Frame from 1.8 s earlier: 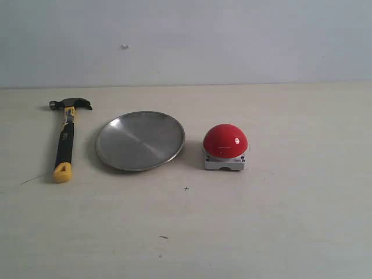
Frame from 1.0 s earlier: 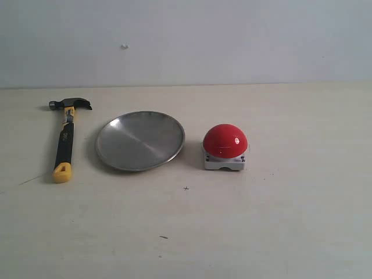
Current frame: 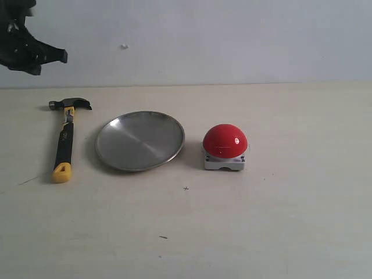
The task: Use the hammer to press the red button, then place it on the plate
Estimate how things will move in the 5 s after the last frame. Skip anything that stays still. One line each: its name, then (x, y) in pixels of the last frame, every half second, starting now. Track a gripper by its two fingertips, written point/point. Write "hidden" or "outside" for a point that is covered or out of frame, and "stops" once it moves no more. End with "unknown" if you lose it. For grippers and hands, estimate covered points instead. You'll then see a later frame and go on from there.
black and yellow claw hammer: (66, 137) (66, 137) (66, 137) (66, 137) (66, 137) (66, 137) (63, 138) (58, 136) (61, 118) (48, 106) (19, 91)
robot's left gripper: (39, 73)/(39, 73) (56, 88)/(56, 88) (73, 106)/(74, 106) (65, 114)/(78, 112) (59, 117)/(80, 115) (63, 125)/(81, 121) (66, 125)/(79, 123) (62, 121)/(75, 120) (74, 110)/(87, 110) (68, 85)/(82, 86) (35, 73)/(53, 72)

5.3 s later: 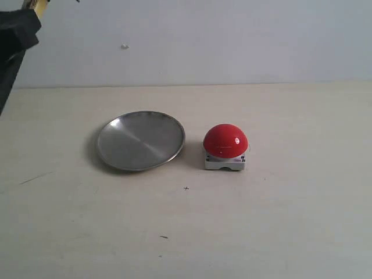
black and yellow claw hammer: (10, 70) (20, 84) (38, 83) (57, 71) (75, 53) (85, 45) (90, 45) (94, 44) (94, 44) (96, 44) (97, 44)
robot's left gripper: (17, 17)/(36, 12) (30, 30)/(45, 25) outside outside outside outside outside outside outside outside outside
robot's right gripper: outside outside outside outside (261, 130)/(263, 131) (178, 110)/(192, 109) (122, 93)/(150, 86) (95, 90)/(122, 84) (86, 74)/(114, 69) (74, 69)/(100, 66) (63, 75)/(90, 70)

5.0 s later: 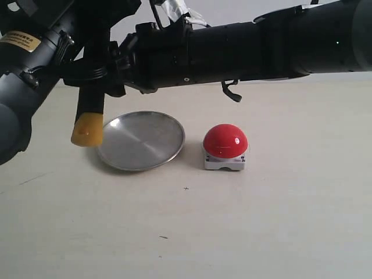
black and yellow claw hammer: (97, 44) (108, 45) (109, 46) (108, 56) (116, 63) (166, 36) (237, 46) (270, 80) (277, 113) (280, 153) (280, 167)
robot's left gripper: outside outside outside outside outside outside (31, 81)/(31, 81) (3, 156)/(4, 156) outside outside outside
robot's right gripper: (63, 75)/(90, 70) (81, 73)/(95, 74) (81, 75)/(94, 75) (83, 83)/(96, 83) (103, 87)/(116, 86) (155, 59)/(169, 59) (220, 47)/(236, 49) (259, 126)/(275, 126) (257, 128)/(273, 127) (265, 161)/(280, 159) (266, 188)/(281, 185)

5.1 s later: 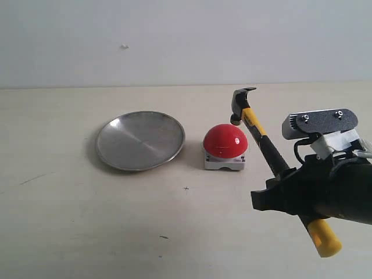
black and yellow claw hammer: (280, 169) (281, 169) (271, 174) (253, 168) (202, 116) (158, 100) (152, 112) (153, 124) (153, 130) (149, 132) (147, 136)
robot's right gripper: (266, 187)/(281, 185) (266, 187)/(281, 184) (260, 148)/(275, 146) (248, 203)/(262, 201) (178, 129)/(192, 131) (141, 121)/(155, 124) (120, 126)/(132, 130) (141, 135)/(151, 139) (135, 144)/(145, 148) (135, 145)/(145, 150) (132, 151)/(146, 158)

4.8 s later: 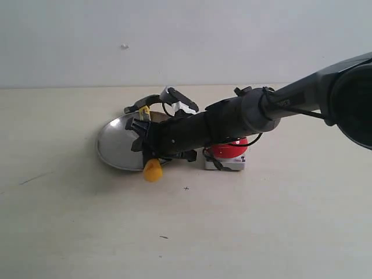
black and yellow claw hammer: (148, 135) (145, 138) (145, 142) stops
robot's right gripper: (132, 146)/(144, 152) (132, 147)/(148, 154) (152, 131)/(168, 133) (160, 139)/(160, 139) (181, 185)/(182, 185) (244, 134)/(245, 134) outside outside outside outside outside

